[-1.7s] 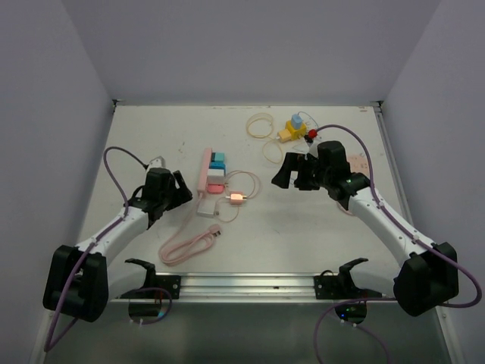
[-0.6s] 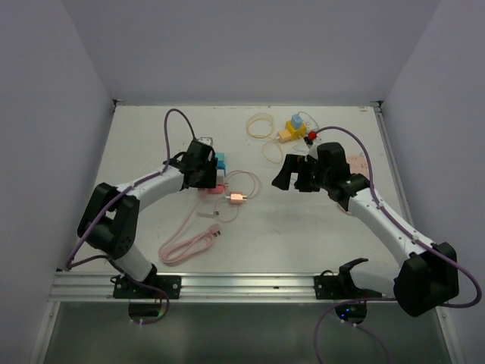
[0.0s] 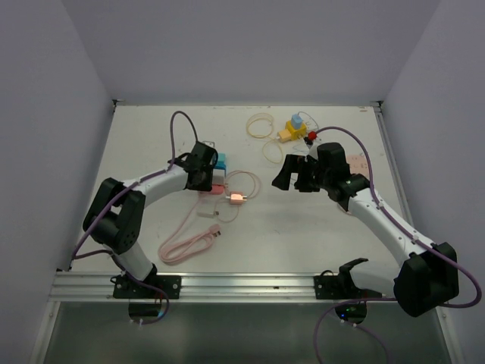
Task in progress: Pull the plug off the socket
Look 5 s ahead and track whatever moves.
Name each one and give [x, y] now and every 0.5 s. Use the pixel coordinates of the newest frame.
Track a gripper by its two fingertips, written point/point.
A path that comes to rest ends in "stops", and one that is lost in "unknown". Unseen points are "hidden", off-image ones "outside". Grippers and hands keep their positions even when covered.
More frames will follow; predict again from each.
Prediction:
pink power strip: [205, 171] [210, 159] [214, 164] [216, 173] [219, 180] [224, 180] [227, 178] [227, 177] [222, 175] [207, 168] [205, 162]
white charger block: [217, 177] [219, 170] [221, 176] [223, 185] [225, 191] [231, 192] [235, 190] [236, 189] [240, 189] [256, 188] [256, 195]
blue square plug adapter: [218, 167] [222, 161] [226, 169] [229, 178] [232, 185] [238, 186] [240, 182] [240, 180] [235, 176] [219, 168] [217, 162]
teal charger: [219, 158] [226, 148] [233, 156] [235, 169] [239, 178] [244, 179] [246, 174] [245, 171] [239, 168] [221, 157] [219, 150]
robot's left gripper: [201, 187]/[207, 188] [202, 176]/[209, 176] [207, 195]/[213, 197] [207, 198]/[213, 200] [210, 197]/[217, 198] [217, 196]/[223, 198] [220, 195]/[227, 196] [219, 192]/[226, 193] [218, 194]/[225, 194] [202, 184]/[210, 183] [196, 174]/[204, 174]
robot's right gripper: [273, 183]/[294, 183] [264, 181]/[282, 182] [242, 172]/[258, 178] [231, 173]/[247, 180] [237, 177]/[253, 187] [233, 183]/[248, 198] [229, 182]/[239, 197] [230, 182]/[237, 194] [231, 184]/[237, 196] [250, 180]/[255, 193] [246, 190]/[255, 200]

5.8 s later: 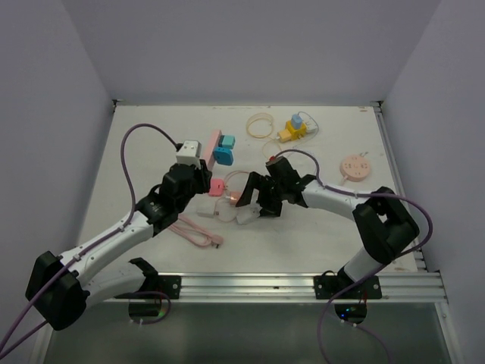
pink power strip: [210, 153] [215, 157] [220, 163] [223, 169] [217, 170] [196, 169] [196, 164] [201, 159] [207, 160] [214, 162] [218, 164]
blue square plug adapter: [223, 155] [228, 161] [232, 168] [234, 172] [237, 175] [242, 179] [236, 196] [232, 223] [242, 242] [244, 248] [244, 248]
teal charger: [227, 142] [234, 148] [239, 155] [242, 160] [235, 161] [211, 159] [211, 153] [218, 148] [226, 150] [234, 153] [239, 156]
robot's left gripper: [203, 171]/[210, 172] [207, 176]/[214, 178] [210, 182]/[217, 184] [212, 185]/[219, 187] [212, 186]/[219, 188] [192, 183]/[200, 183] [189, 180]/[197, 179] [193, 172]/[201, 173] [197, 176]/[205, 177] [205, 178]/[212, 179] [208, 182]/[214, 183]
robot's right gripper: [238, 205]/[258, 214] [238, 177]/[256, 186] [235, 170]/[252, 167] [235, 178]/[243, 172] [235, 178]/[237, 175] [242, 182]/[244, 179] [237, 197]/[239, 195] [222, 217]/[226, 215] [224, 205]/[238, 199] [243, 164]/[260, 168] [238, 152]/[249, 162]

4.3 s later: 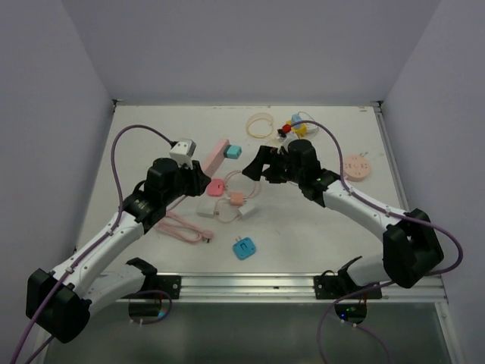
pink power strip: [212, 162] [217, 164] [220, 165] [221, 165] [225, 168] [178, 156] [176, 152] [176, 151] [169, 150] [130, 134] [116, 96]
white charger block: [247, 210] [247, 210] [247, 210] [247, 210] [247, 210] [247, 210] [247, 210] [248, 209] [254, 205] stops
teal charger: [233, 152] [238, 155] [240, 158] [241, 158] [247, 161] [251, 162] [241, 185] [228, 216] [239, 231] stops
robot's left gripper: [203, 177]/[209, 178] [207, 179]/[214, 181] [209, 181]/[215, 183] [208, 181]/[214, 183] [211, 184]/[218, 185] [174, 171]/[182, 169] [174, 163]/[182, 162] [173, 169]/[180, 168] [169, 169]/[177, 168] [125, 144]/[131, 140] [121, 112]/[127, 109]
robot's right gripper: [243, 172]/[261, 173] [239, 155]/[252, 165] [236, 151]/[243, 158] [236, 154]/[240, 159] [242, 159]/[246, 164] [248, 157]/[252, 161] [228, 186]/[233, 188] [222, 212]/[229, 212] [224, 207]/[240, 204] [244, 195]/[262, 190] [249, 193]/[268, 188]

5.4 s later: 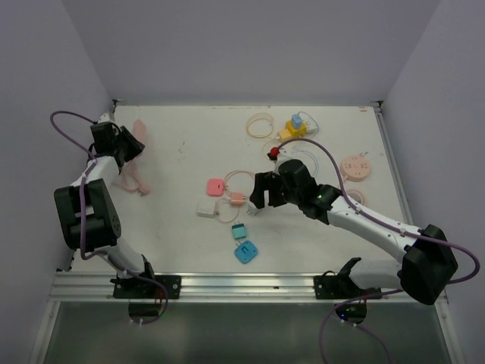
pink power strip: [138, 141] [149, 157] [157, 155] stops
yellow cube socket: [296, 130] [296, 130] [296, 130] hidden [296, 132] [294, 133] [289, 132] [288, 131] [289, 131] [287, 131] [283, 136]
light blue charger: [296, 121] [296, 121] [296, 121] hidden hidden hidden [289, 122] [289, 122] [289, 122] [288, 122] [282, 128]
pale yellow charger: [284, 135] [284, 135] [284, 135] [284, 135] [284, 136] [282, 136] [277, 135] [276, 135] [276, 135] [275, 135] [271, 140]
white square plug adapter: [310, 127] [310, 127] [310, 127] hidden hidden hidden hidden hidden [303, 130] [302, 130] [297, 136]
robot's left gripper: [137, 150]/[143, 146] [129, 169]/[144, 155] [127, 166]/[149, 152] [145, 173]/[170, 168] [145, 174]/[170, 168] [146, 174]/[171, 169] [147, 174]/[172, 169] stops
robot's right gripper: [251, 198]/[270, 193] [255, 197]/[274, 192] [276, 166]/[296, 167] [278, 132]/[297, 135] [289, 129]/[308, 128] [285, 134]/[301, 132] [283, 137]/[291, 137] [284, 153]/[286, 153] [292, 112]/[302, 112] [296, 106]/[307, 108] [283, 124]/[292, 126]

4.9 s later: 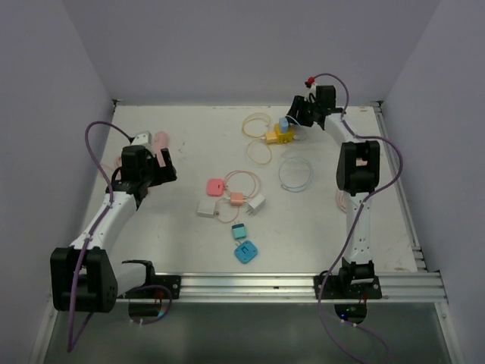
white charger block: [255, 205] [255, 204] [255, 204] [247, 206] [247, 206] [247, 206] [247, 206] [246, 207] stops
yellow cube socket: [284, 133] [277, 157] [270, 181] [266, 185] [266, 185] [266, 185] [266, 185] [264, 190] [262, 195] [265, 186] [265, 186]
light blue charger: [283, 124] [276, 148] [269, 173] [265, 177] [265, 177] [265, 177] hidden hidden hidden [261, 180] [261, 180]
pale yellow charger: [271, 137] [267, 154] [263, 172] [262, 175] [262, 175] hidden hidden hidden hidden hidden hidden
white square plug adapter: [299, 132] [287, 164] [275, 196] [266, 202] [266, 202] [266, 202] [266, 202] [266, 207] [265, 212] [273, 201] [273, 201]
robot's left gripper: [150, 176]/[174, 171] [152, 176]/[176, 171] [163, 171]/[185, 169] [198, 174]/[219, 180] [246, 154]/[264, 172] [261, 160]/[272, 180] [261, 171]/[266, 185] [264, 177]/[267, 184] [256, 186]/[259, 193] [258, 176]/[262, 183] [256, 179]/[260, 185]
robot's right gripper: [284, 121]/[293, 123] [283, 155]/[292, 156] [279, 181]/[287, 183] [278, 182]/[287, 183] [283, 185]/[293, 187] [289, 194]/[299, 197] [290, 195]/[300, 198] [287, 196]/[300, 200] [271, 185]/[284, 190] [267, 188]/[278, 193] [265, 185]/[274, 189]

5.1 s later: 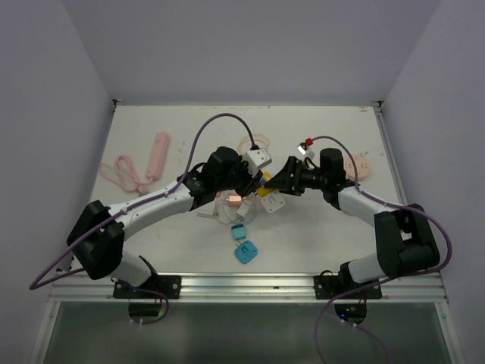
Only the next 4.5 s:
yellow cube socket: [264, 186] [265, 184] [266, 184] [278, 191] [278, 185] [277, 180] [276, 181] [273, 180] [269, 181] [268, 185]
light blue charger: [261, 180] [261, 179] [261, 180] [246, 152] [234, 160] [223, 171] [228, 181] stops
pale yellow charger: hidden hidden hidden [274, 180] [273, 173] [272, 166] [270, 168] [266, 166] [262, 166] [260, 172]
white square plug adapter: [273, 201] [274, 199] [275, 201] [285, 206] [285, 202] [284, 199] [284, 200] [282, 199] [279, 199] [278, 203]
robot's left gripper: [256, 178]/[261, 185] [257, 177]/[261, 183] [256, 178]/[261, 184] [243, 153]/[249, 159] [230, 145]/[237, 149] [220, 174]/[226, 174] [215, 175]/[230, 174] [213, 159]/[233, 156] [242, 162]/[259, 160] [248, 167]/[267, 161]
robot's right gripper: [265, 185]/[273, 189] [267, 184]/[273, 188] [268, 186]/[276, 189] [278, 191]/[289, 196] [280, 188]/[291, 191] [279, 182]/[288, 183] [278, 184]/[287, 185] [276, 183]/[283, 184] [272, 182]/[279, 182] [269, 189]/[278, 186]

